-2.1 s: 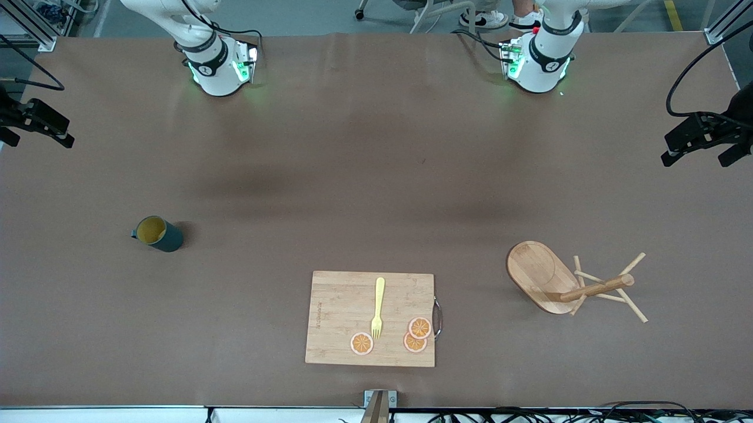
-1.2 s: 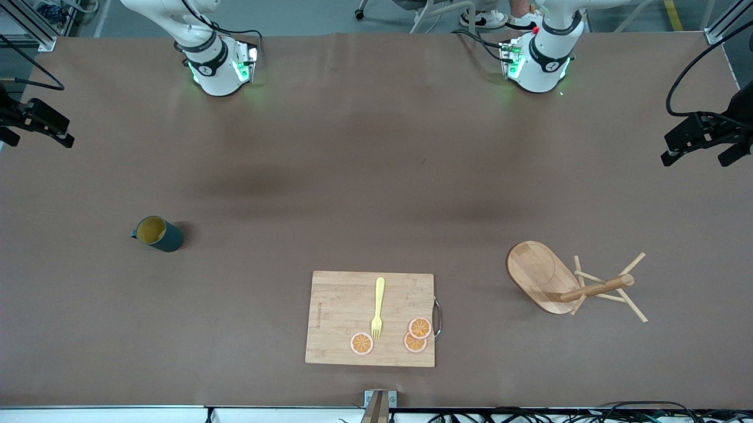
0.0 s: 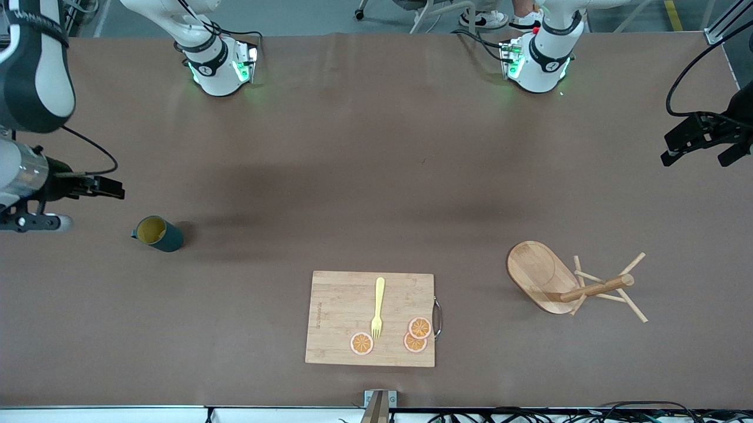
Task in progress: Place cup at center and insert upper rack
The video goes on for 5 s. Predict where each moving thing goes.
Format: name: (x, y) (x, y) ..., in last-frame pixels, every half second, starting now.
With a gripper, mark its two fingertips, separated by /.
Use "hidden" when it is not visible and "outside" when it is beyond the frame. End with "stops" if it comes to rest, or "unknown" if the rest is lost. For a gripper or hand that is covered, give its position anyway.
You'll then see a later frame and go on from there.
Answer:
teal cup with yellow interior: (159, 234) (159, 234) (159, 234) (159, 234) (159, 234) (160, 234) (163, 236) (170, 238) (220, 237) hidden hidden
robot's right gripper: (80, 195)/(121, 195) (115, 215)/(152, 214) (135, 222)/(170, 221) (147, 224)/(177, 223) (154, 229)/(182, 228) (162, 229)/(177, 228) (171, 229)/(172, 229) (177, 234)/(179, 233) (247, 229)/(248, 229) (328, 211)/(330, 211) (378, 192)/(380, 192)

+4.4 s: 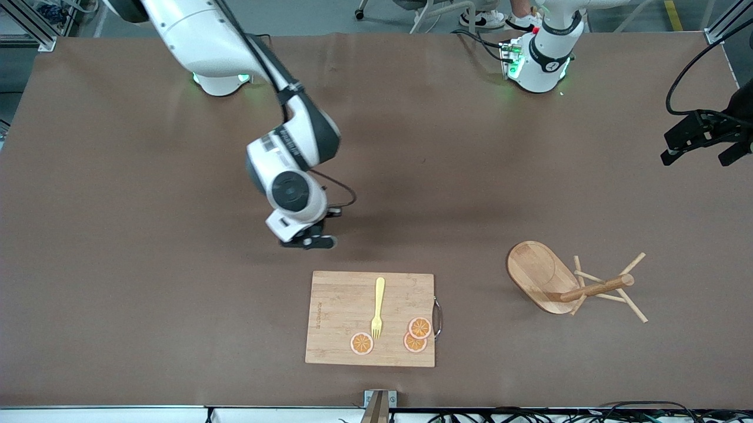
robot's left gripper: (663, 162)/(716, 163) (664, 162)/(716, 163) (664, 162)/(716, 163) (665, 163)/(718, 163) (654, 164)/(705, 166) (625, 161)/(674, 166) (533, 139)/(580, 143) (442, 117)/(487, 117) (363, 111)/(403, 105) (331, 118)/(365, 110) (330, 135)/(359, 125)
robot's right gripper: (320, 213)/(321, 213) (373, 195)/(375, 195) (401, 175)/(403, 175) (411, 175)/(412, 175) (405, 175)/(419, 176) (388, 165)/(422, 166) (288, 188)/(329, 196) (157, 231)/(196, 243) (37, 214)/(80, 224) outside/(44, 198) (7, 190)/(55, 194)

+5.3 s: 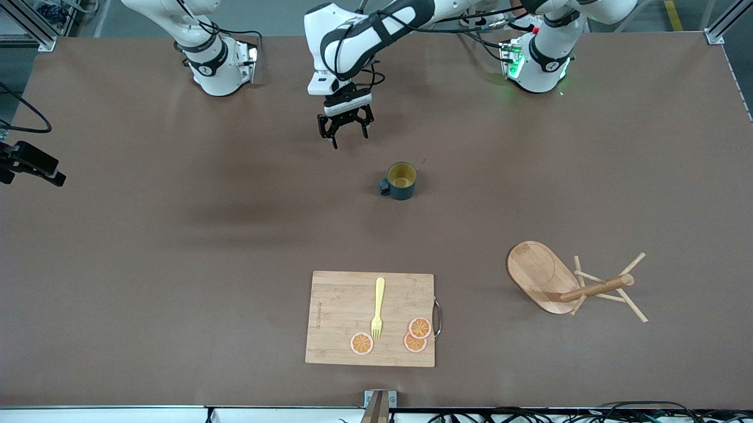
robot's left gripper: (336, 147)/(364, 137) (351, 159)/(378, 149) (357, 169)/(384, 160) (354, 177)/(382, 170) (356, 184)/(383, 175) (357, 190)/(383, 179) (359, 191)/(383, 181) (360, 194)/(384, 184) (358, 196)/(382, 186) (359, 201)/(382, 192) (364, 205)/(382, 198)

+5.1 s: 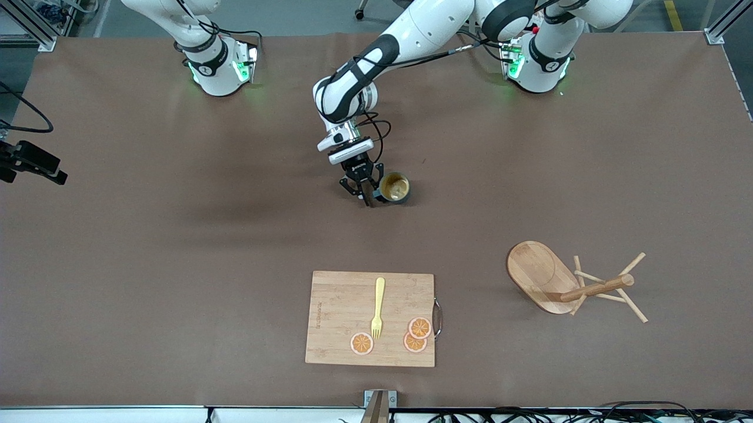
teal cup with yellow interior: (393, 188) (395, 184) (396, 180) (426, 173) (474, 177) (504, 183) (527, 186) (539, 203) (547, 223) (555, 244) (557, 256)
robot's left gripper: (367, 205)/(380, 200) (375, 205)/(376, 205) (374, 198)/(376, 197) (395, 190)/(397, 189) (443, 196)/(444, 195) (490, 198)/(491, 196) (519, 214)/(520, 212) (531, 231)/(531, 229) (537, 254)/(537, 252) (547, 274)/(547, 272) (551, 289)/(551, 287)
robot's right gripper: (15, 178)/(62, 180) (15, 178)/(62, 180) (14, 178)/(62, 180) (14, 178)/(61, 180) (12, 178)/(61, 179) (12, 178)/(60, 179) (11, 177)/(60, 179) (12, 179)/(61, 181) (21, 183)/(68, 185) (24, 174)/(71, 174) (29, 163)/(76, 163)

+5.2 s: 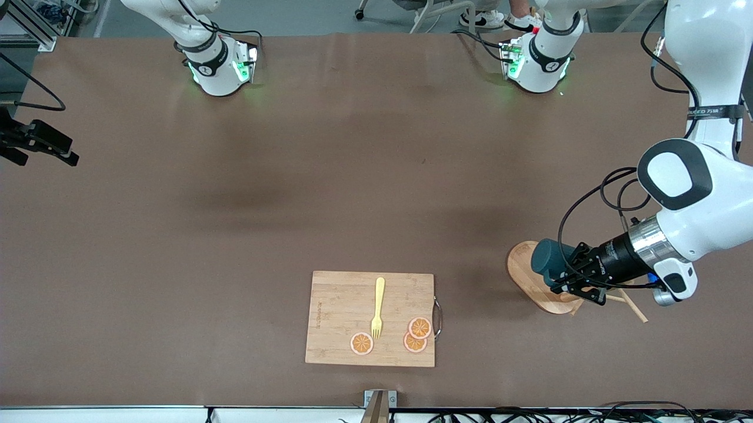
teal cup with yellow interior: (558, 261) (566, 264) (574, 266) (577, 268) (578, 269) (575, 271) stops
robot's left gripper: (553, 291)/(553, 289) (562, 294)/(562, 292) (572, 297)/(571, 295) (575, 298)/(575, 296) (575, 300)/(574, 294) (584, 313)/(578, 282) (609, 314)/(603, 278) (633, 287)/(643, 258) (632, 239)/(667, 226) (642, 183)/(686, 179) (658, 158)/(707, 155)

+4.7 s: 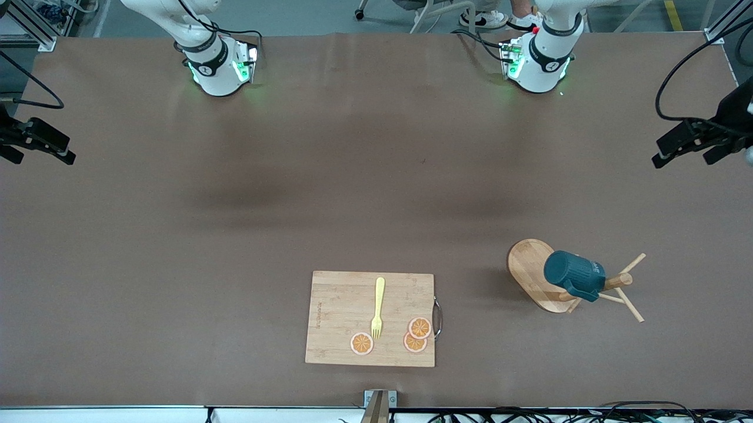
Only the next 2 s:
robot's left gripper: (654, 165)/(701, 162) (657, 156)/(705, 154) (661, 154)/(710, 153) (660, 171)/(708, 170) (665, 171)/(715, 170)

